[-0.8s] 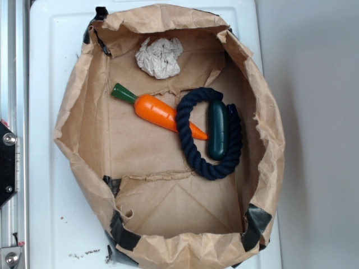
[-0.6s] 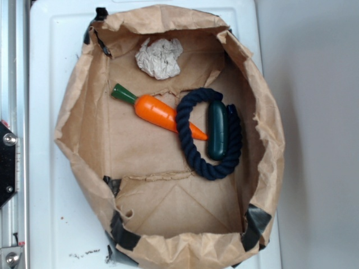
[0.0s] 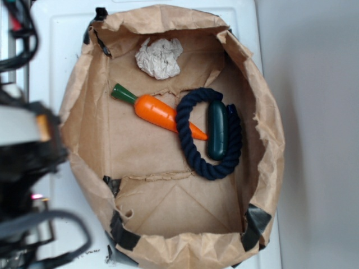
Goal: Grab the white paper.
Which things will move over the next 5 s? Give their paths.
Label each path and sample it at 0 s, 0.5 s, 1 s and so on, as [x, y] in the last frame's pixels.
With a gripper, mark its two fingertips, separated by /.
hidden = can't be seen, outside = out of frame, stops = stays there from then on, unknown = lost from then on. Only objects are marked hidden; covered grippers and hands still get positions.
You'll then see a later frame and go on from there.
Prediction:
black robot gripper: [11, 193]/[36, 247] [86, 133]/[128, 184] [136, 98]/[184, 142] [144, 72]/[196, 112] [141, 61]/[201, 100] [138, 62]/[202, 99] [133, 69]/[198, 102] [111, 83]/[179, 106] [116, 79]/[185, 95] [131, 71]/[197, 86] [145, 70]/[208, 85]

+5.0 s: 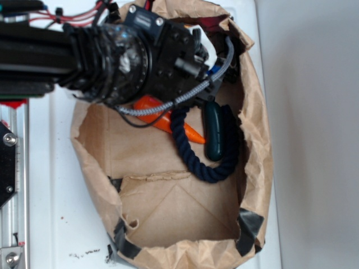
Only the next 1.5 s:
dark green toy cucumber: [214, 132] [212, 138] stops
black robot gripper: [145, 70]/[208, 85] [143, 72]/[198, 98] [143, 71]/[197, 109] [128, 66]/[184, 121]

